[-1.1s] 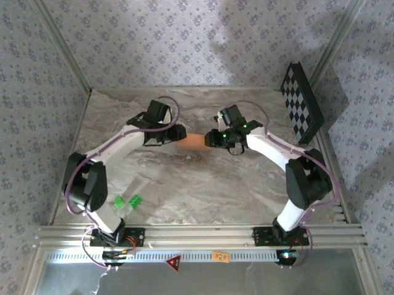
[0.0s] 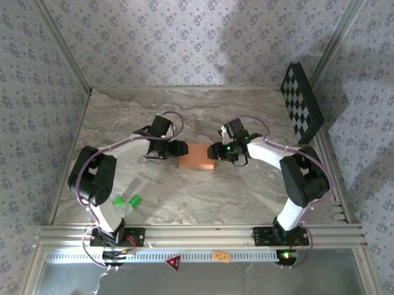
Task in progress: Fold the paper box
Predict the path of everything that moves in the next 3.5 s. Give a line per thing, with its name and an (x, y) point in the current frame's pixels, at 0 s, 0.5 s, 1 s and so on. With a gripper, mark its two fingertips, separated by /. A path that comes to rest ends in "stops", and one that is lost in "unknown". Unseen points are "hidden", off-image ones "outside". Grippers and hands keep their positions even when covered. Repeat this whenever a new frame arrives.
orange paper box: (197, 156) (183, 150) (150, 129) (136, 125) stops
robot's left gripper: (176, 155)/(186, 153) (171, 153)/(179, 151) (130, 128)/(138, 124) (118, 124)/(125, 119) (116, 129)/(123, 123) (111, 141)/(129, 131) (118, 150)/(138, 148) (115, 142)/(135, 141)
robot's right gripper: (209, 156)/(218, 158) (198, 151)/(206, 153) (158, 126)/(165, 128) (145, 127)/(152, 128) (157, 129)/(168, 131) (202, 131)/(221, 128) (256, 148)/(277, 147) (261, 143)/(281, 143)

